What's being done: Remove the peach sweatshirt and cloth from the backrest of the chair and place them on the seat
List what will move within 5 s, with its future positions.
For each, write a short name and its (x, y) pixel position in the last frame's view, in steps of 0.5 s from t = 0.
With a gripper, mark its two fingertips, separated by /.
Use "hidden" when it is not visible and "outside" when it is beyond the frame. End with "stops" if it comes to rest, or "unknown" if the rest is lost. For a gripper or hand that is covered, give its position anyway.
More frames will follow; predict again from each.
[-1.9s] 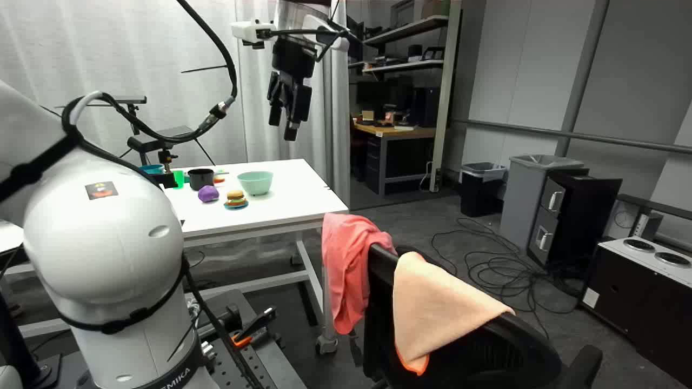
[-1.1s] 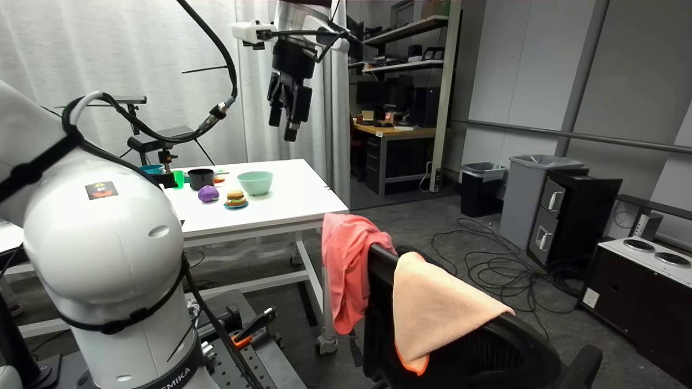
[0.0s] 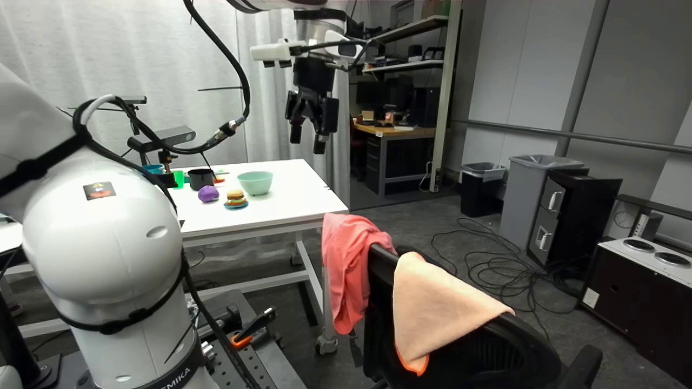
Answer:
peach-pink sweatshirt: (355, 264) (355, 264) (355, 264) (355, 264) (355, 264) (357, 250) (360, 237) (369, 217) (407, 185) (446, 160) (475, 133)
gripper: (320, 153)/(298, 143) (355, 171)/(327, 165) (378, 196)/(349, 189) (382, 219)/(354, 210) (378, 231)/(352, 221) (368, 229)/(357, 224) (369, 208)/(368, 207) (394, 152)/(392, 152) (428, 100)/(426, 100) (463, 61)/(461, 62) (493, 28)/(491, 29)

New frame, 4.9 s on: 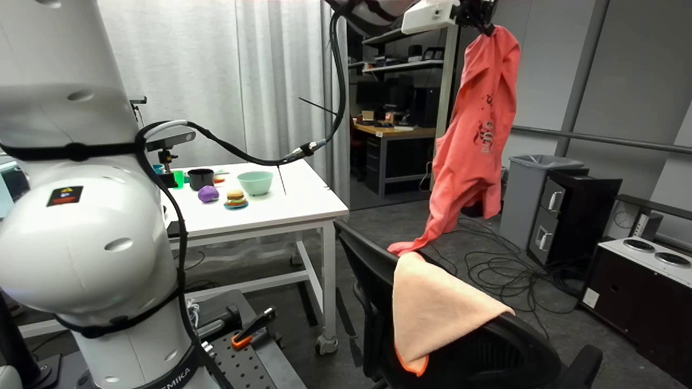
peach-pink sweatshirt: (472, 135) (489, 117) (508, 95) (501, 144) (494, 192) (489, 250) (489, 324) (489, 374) stops
gripper: (491, 31)/(489, 31) (509, 4)/(506, 4) outside outside (525, 102)/(523, 101) (514, 148)/(511, 147) (525, 143)/(504, 136) (523, 113)/(484, 113) (518, 132)/(473, 133) (495, 185)/(450, 179) (465, 229)/(424, 217)

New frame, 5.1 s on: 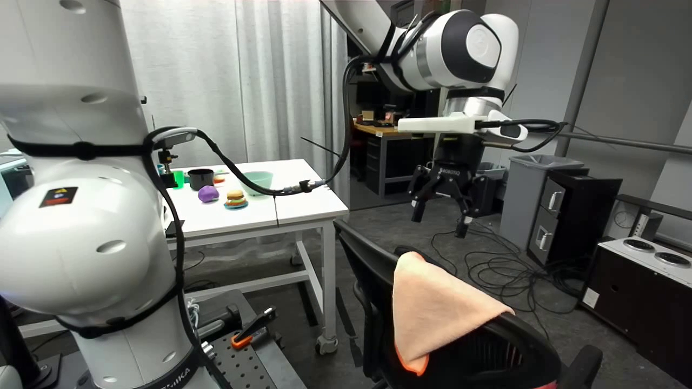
light orange cloth: (436, 307) (436, 307) (436, 307) (432, 300) (427, 292) (457, 245) (492, 192) hidden hidden hidden hidden
gripper: (459, 237)/(419, 223) (448, 257)/(409, 240) (443, 268)/(404, 250) (435, 272)/(417, 264) (436, 264)/(434, 263) (472, 211)/(470, 210) (509, 152)/(507, 152) (533, 137)/(518, 136) (553, 133)/(517, 132) (542, 132)/(502, 133) (525, 122)/(483, 122)

